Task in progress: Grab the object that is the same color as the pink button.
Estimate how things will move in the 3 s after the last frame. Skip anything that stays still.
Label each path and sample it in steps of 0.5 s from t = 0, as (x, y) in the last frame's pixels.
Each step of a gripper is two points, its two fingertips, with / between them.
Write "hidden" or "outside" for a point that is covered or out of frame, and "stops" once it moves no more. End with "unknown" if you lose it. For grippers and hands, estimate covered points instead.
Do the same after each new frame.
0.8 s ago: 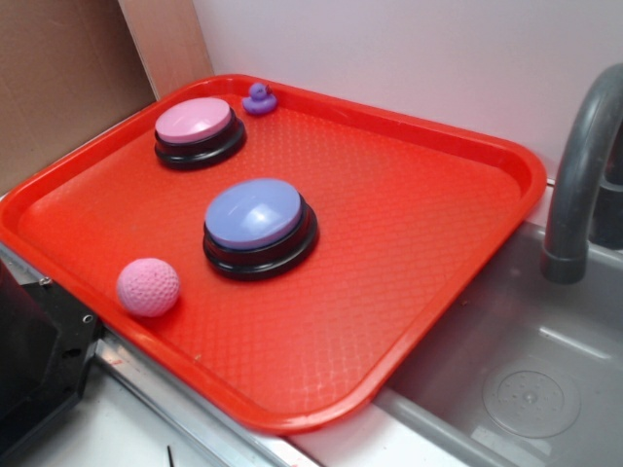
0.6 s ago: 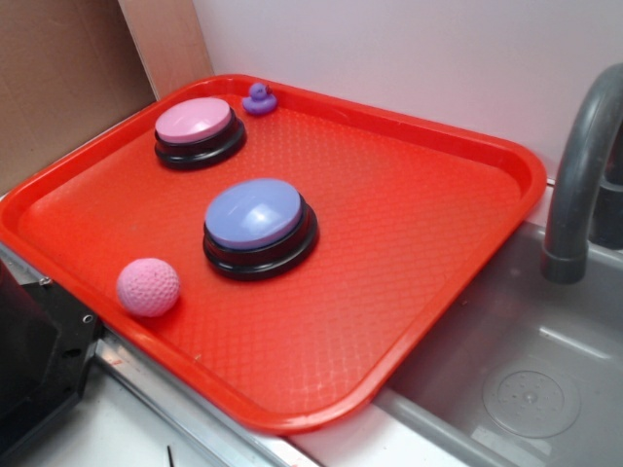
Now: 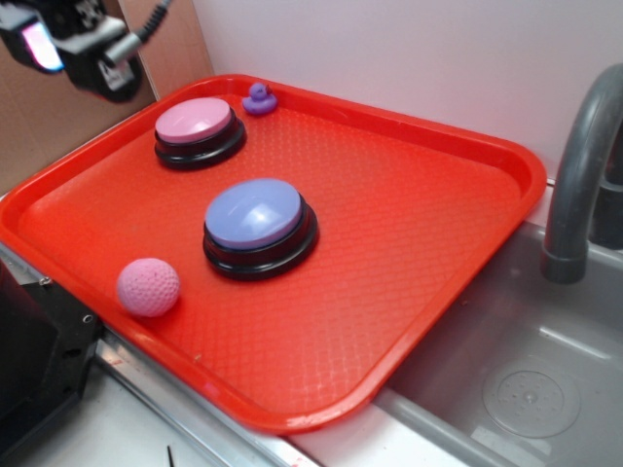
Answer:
pink golf ball: (148, 287) (148, 287) (148, 287) (148, 287) (147, 288) (129, 244) (105, 125)
robot's right gripper: (75, 71)/(127, 92) (96, 163)/(143, 188) (58, 212)/(97, 247) (95, 254)/(131, 295) (143, 291)/(178, 331) (132, 287)/(156, 315) (112, 119)/(138, 134)

